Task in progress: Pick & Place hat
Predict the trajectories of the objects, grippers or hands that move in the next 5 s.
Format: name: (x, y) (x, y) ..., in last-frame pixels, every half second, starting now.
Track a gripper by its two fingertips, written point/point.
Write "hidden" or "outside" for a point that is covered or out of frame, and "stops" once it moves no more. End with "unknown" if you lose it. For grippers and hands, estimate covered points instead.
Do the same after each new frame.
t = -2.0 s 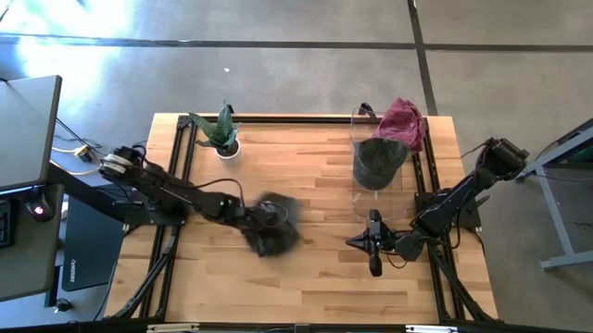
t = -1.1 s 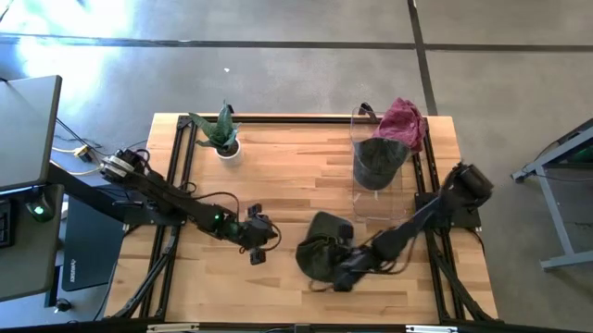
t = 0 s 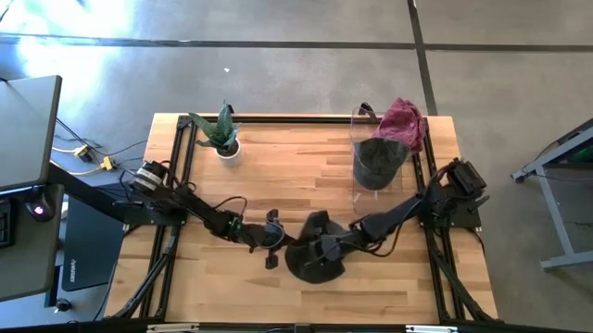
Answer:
robot's left gripper: (296, 242)/(296, 242) (303, 254)/(303, 254) (294, 246)/(294, 246) (272, 235)/(272, 235) (291, 274)/(290, 275) (302, 261)/(293, 271) (294, 258)/(292, 260) (284, 257)/(283, 257) (289, 258)/(285, 265) (316, 262)/(312, 270) (307, 246)/(306, 253)
robot's right gripper: (306, 246)/(306, 246) (304, 247)/(304, 247) (305, 243)/(305, 239) (319, 274)/(316, 262) (329, 287)/(323, 278) (328, 269)/(327, 268) (335, 275)/(335, 274) (335, 275)/(335, 275) (331, 268)/(331, 268) (333, 269)/(333, 268) (336, 268)/(336, 267)

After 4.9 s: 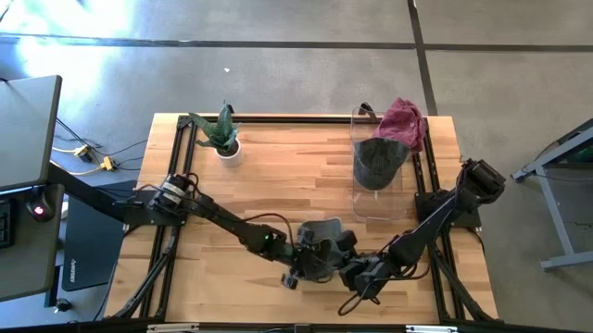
dark green cap: (322, 249) (323, 243) (319, 240) (318, 239) (317, 238) (326, 236) (377, 162) (376, 166) (380, 186) (379, 184) (377, 178)
robot's left gripper: (315, 260)/(312, 268) (300, 234)/(300, 242) (315, 237)/(315, 245) (301, 213)/(302, 220) (266, 208)/(268, 215) (254, 209)/(256, 215) (260, 209)/(263, 215) (262, 211)/(264, 217) stops
robot's right gripper: (335, 266)/(335, 266) (337, 269)/(337, 269) (339, 267)/(339, 265) (333, 278)/(329, 261) (320, 268)/(318, 259) (338, 241)/(338, 241) (388, 171)/(388, 170) (381, 184)/(381, 183) (385, 175)/(385, 175) (380, 170)/(380, 170) (380, 160)/(381, 155)

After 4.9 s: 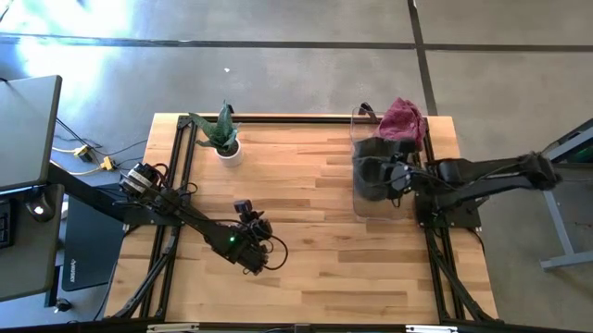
robot's left gripper: (264, 212)/(266, 219) (265, 213)/(267, 220) (266, 214)/(268, 221) (270, 217)/(272, 224) (277, 225)/(277, 231) (294, 206)/(294, 206) (271, 176)/(271, 176) (245, 177)/(245, 177) (234, 188)/(234, 188) stops
robot's right gripper: (380, 161)/(381, 158) (380, 157)/(386, 147) (369, 168)/(369, 168) (356, 176)/(356, 176) (366, 227)/(366, 227) (374, 193)/(374, 193) stops

